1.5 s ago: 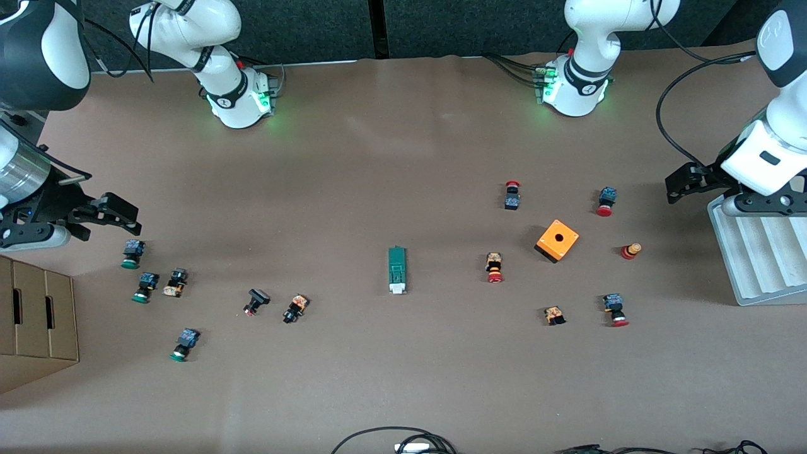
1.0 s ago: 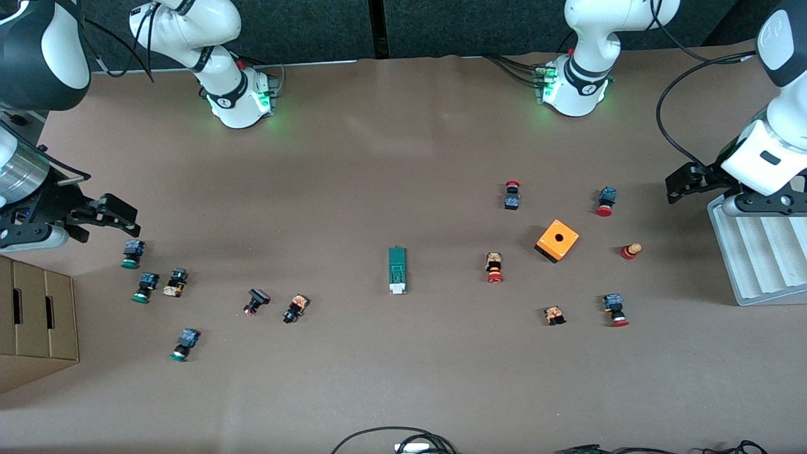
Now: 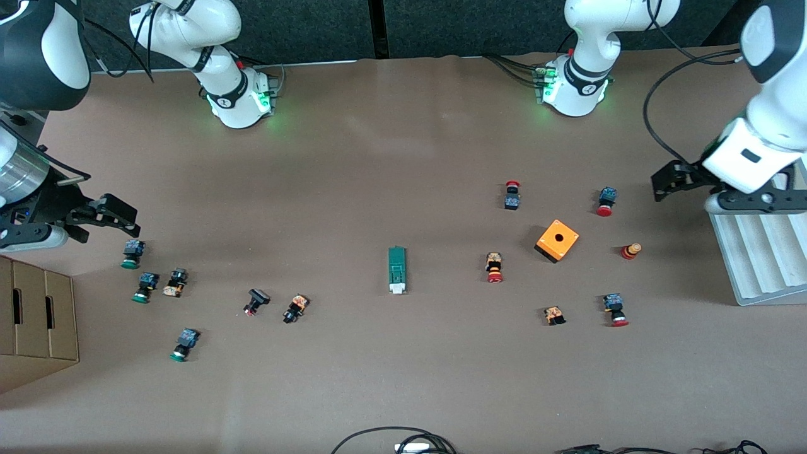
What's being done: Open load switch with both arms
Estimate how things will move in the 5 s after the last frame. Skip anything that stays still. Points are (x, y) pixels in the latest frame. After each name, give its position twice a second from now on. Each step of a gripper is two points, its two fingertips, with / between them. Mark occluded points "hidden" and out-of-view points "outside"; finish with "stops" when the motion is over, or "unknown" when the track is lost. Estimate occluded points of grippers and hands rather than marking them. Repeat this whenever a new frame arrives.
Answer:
robot's left gripper: (658, 198)/(709, 197) (604, 190)/(654, 190) (546, 194)/(592, 196) (467, 217)/(509, 214) (421, 237)/(460, 232) (402, 244)/(439, 236) (391, 250)/(425, 243) (384, 248)/(416, 245) (388, 256)/(420, 254) stops

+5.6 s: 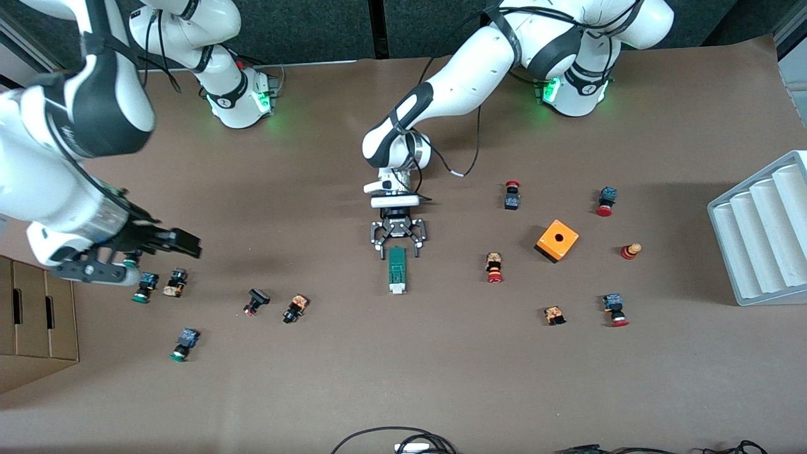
robot's right gripper: (156, 250)/(197, 253) (231, 252)/(265, 272) (313, 246)/(333, 278) (375, 262)/(378, 298) (393, 264)/(387, 299) (392, 279)/(385, 312) (398, 285)/(390, 313) (403, 283)/(397, 305) (405, 282)/(401, 299) stops

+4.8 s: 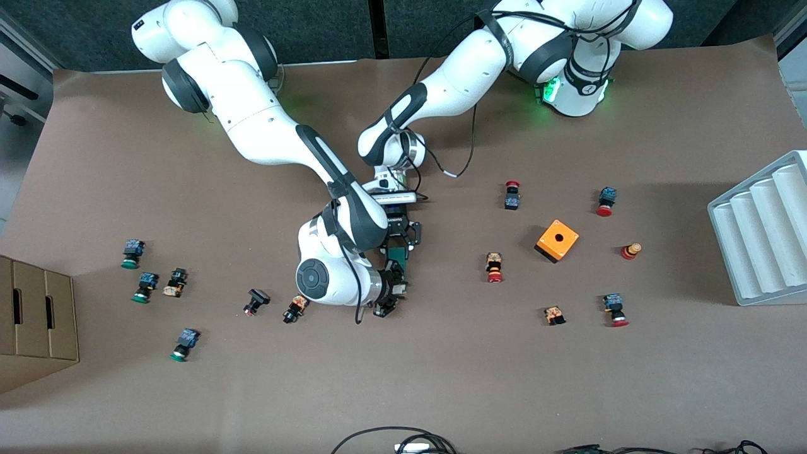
robot's right gripper: (405, 283)/(401, 296) (405, 282)/(402, 295) (405, 282)/(402, 293) (404, 280)/(402, 291) (403, 275)/(401, 286) (400, 272)/(398, 283) (399, 267)/(398, 277) (400, 263)/(399, 273) (399, 261)/(398, 271) (397, 258)/(397, 265) (398, 256)/(397, 263)

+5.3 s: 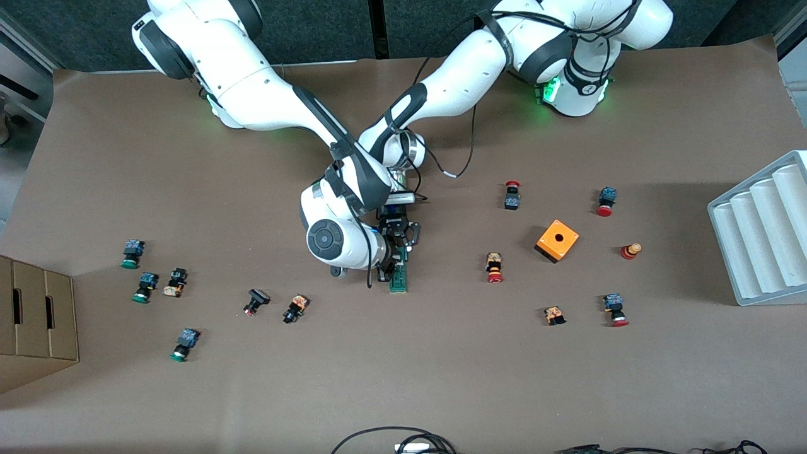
robot's left gripper: (389, 264)/(406, 263) (389, 264)/(406, 263) (389, 264)/(406, 263) (389, 264)/(406, 263) (385, 264)/(412, 262) (384, 264)/(416, 259) (383, 258)/(413, 250) (382, 254)/(412, 246) (381, 255)/(415, 248) (385, 243)/(421, 240) (407, 232)/(445, 236)
robot's right gripper: (398, 253)/(397, 260) (397, 253)/(397, 260) (397, 252)/(397, 259) (390, 256)/(389, 271) (339, 249)/(350, 285) (234, 246)/(263, 267) (126, 229)/(167, 230) (70, 218)/(116, 214) (68, 221)/(115, 216) (66, 224)/(113, 220) (69, 231)/(116, 226)

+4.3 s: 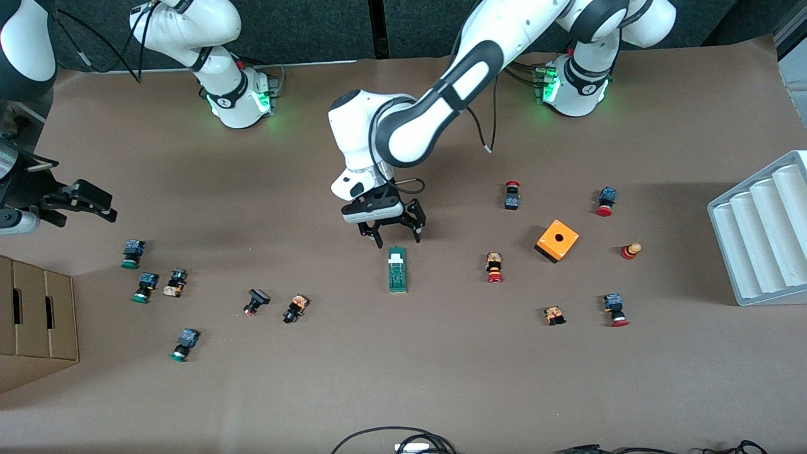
robot's left gripper: (383, 248)/(417, 242) (393, 239)/(430, 238) (425, 226)/(464, 233) (484, 226)/(529, 236) (567, 231)/(618, 240) (655, 219)/(708, 228) (664, 204)/(715, 206) (655, 201)/(708, 202) (658, 193)/(711, 194) stops
robot's right gripper: (67, 223)/(114, 218) (67, 226)/(114, 221) (66, 236)/(113, 232) stops

